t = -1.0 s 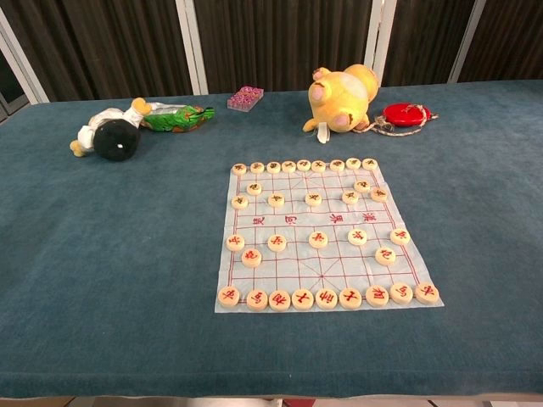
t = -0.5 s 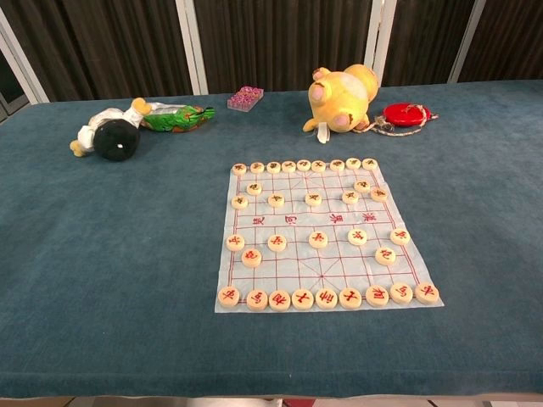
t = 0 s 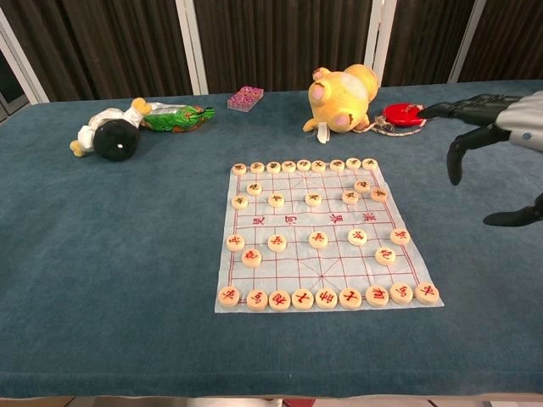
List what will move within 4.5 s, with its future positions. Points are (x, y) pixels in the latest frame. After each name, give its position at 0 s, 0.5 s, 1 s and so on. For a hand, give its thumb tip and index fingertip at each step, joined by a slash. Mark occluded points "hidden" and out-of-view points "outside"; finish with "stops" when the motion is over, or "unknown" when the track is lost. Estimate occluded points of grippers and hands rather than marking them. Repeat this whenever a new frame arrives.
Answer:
round xiangqi piece with red cannon character: (385, 255) (385, 255) (385, 255) (386, 255) (379, 251) (362, 240) (336, 244) (323, 253) stops
five-fingered robot hand: (484, 220)/(456, 183) (438, 253)/(409, 226) (408, 261)/(382, 238) (395, 265)/(377, 247) (385, 261)/(370, 244) (366, 251)/(352, 232) (341, 255)/(327, 236) (328, 263)/(315, 246) (326, 260)/(309, 244) (419, 231)/(394, 201)

